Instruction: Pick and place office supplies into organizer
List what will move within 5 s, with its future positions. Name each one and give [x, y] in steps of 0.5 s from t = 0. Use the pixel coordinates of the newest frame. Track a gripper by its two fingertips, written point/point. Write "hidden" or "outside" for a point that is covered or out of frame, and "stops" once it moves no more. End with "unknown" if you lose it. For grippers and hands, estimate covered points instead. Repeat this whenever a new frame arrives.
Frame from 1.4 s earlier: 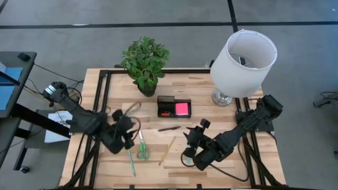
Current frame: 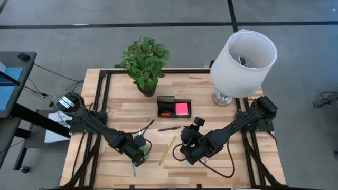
green-handled scissors: [143, 147] hidden hidden hidden hidden [153, 111] [158, 112] stops
potted plant: [145, 65] [145, 65] [145, 65] [145, 65] [144, 63] [140, 60] [143, 61] stops
robot's left gripper: [138, 150]/[141, 155] [135, 150]/[138, 154] [135, 148]/[136, 149] [141, 130]/[141, 130] [143, 123]/[143, 123] [146, 111]/[146, 111] [153, 115]/[153, 115] [154, 111]/[154, 111] [154, 112]/[154, 113] stops
robot's right gripper: [182, 131]/[184, 126] [182, 131]/[184, 126] [181, 130]/[183, 126] [181, 132]/[183, 128] [182, 133]/[183, 129] [181, 133]/[183, 128] [181, 133]/[183, 128] [181, 133]/[183, 128] [174, 136]/[174, 134] [195, 145]/[195, 144] [213, 129]/[214, 127]

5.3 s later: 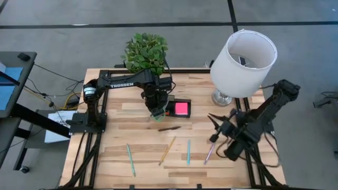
black desk organizer: [174, 107] [174, 107] [174, 107] [174, 107] [174, 107] [174, 109] [173, 115] stops
robot's left gripper: [154, 115]/[154, 115] [155, 116]/[155, 116] [155, 116]/[155, 116] [155, 116]/[155, 116] [155, 116]/[155, 116] [155, 115]/[155, 116] [156, 112]/[157, 114] [163, 106]/[164, 109] [161, 107]/[161, 111] [161, 105]/[161, 108] [161, 105]/[161, 108]
robot's right gripper: [208, 115]/[208, 114] [182, 122]/[182, 121] [173, 112]/[173, 111] [166, 119]/[166, 115] [158, 119]/[158, 113] [158, 116]/[158, 115] [158, 116]/[158, 115] [156, 111]/[156, 110] [155, 104]/[156, 103] [155, 109]/[156, 107] [154, 111]/[156, 105]

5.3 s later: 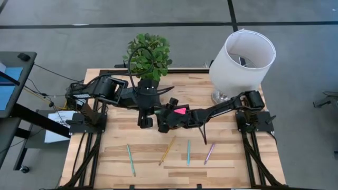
robot's left gripper: [161, 105]/[161, 108] [155, 106]/[155, 109] [151, 109]/[151, 112] [144, 121]/[146, 124] [152, 144]/[153, 146] [152, 160]/[154, 162] [156, 163]/[158, 165] [159, 156]/[160, 159] [164, 135]/[165, 138] [162, 127]/[162, 133] [161, 127]/[161, 132]
robot's right gripper: [156, 114]/[158, 107] [178, 124]/[179, 119] [200, 125]/[202, 121] [208, 132]/[210, 128] [203, 126]/[205, 122] [198, 122]/[200, 119] [196, 124]/[198, 120] [194, 127]/[196, 123] [194, 135]/[196, 131] stops

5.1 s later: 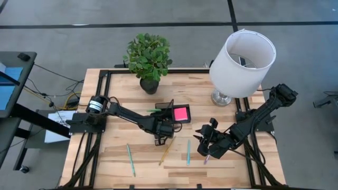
robot's left gripper: [161, 126]/[162, 132] [161, 134]/[161, 134] [159, 130]/[159, 130] [164, 111]/[164, 111] [162, 98]/[162, 98] [158, 96]/[157, 96] [160, 97]/[158, 97] [161, 100]/[159, 100] [167, 104]/[166, 105] [156, 133]/[157, 136] [150, 144]/[151, 146]
robot's right gripper: [194, 136]/[195, 132] [194, 136]/[195, 132] [194, 136]/[195, 132] [193, 134]/[194, 130] [189, 129]/[191, 125] [187, 123]/[189, 120] [186, 117]/[189, 114] [186, 114]/[189, 111] stops

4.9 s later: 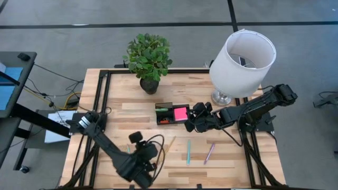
yellow pencil: [166, 151] [166, 151] [166, 151] [166, 151] [166, 151] [166, 151] [167, 150] [169, 150] [168, 149] [167, 143] [168, 132]
robot's left gripper: [151, 142]/[152, 144] [142, 153]/[144, 155] [148, 151]/[149, 153] [153, 155]/[156, 159] [161, 154]/[164, 159] [162, 158]/[165, 163] [162, 157]/[165, 161] [160, 155]/[162, 158] [159, 153]/[160, 154] [159, 147]/[159, 147] [157, 137]/[157, 138]

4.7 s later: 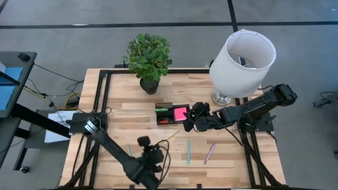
yellow pencil: [166, 140] [170, 127] [173, 114] hidden hidden hidden hidden hidden hidden [161, 108] [161, 108]
robot's left gripper: [158, 144]/[158, 144] [160, 130]/[160, 130] [165, 118]/[165, 119] [162, 106]/[162, 107] [152, 103]/[152, 104] [144, 109]/[144, 109] [150, 106]/[150, 106] [154, 104]/[154, 105] [156, 100]/[156, 104] [153, 106]/[154, 111] [145, 141]/[148, 146]

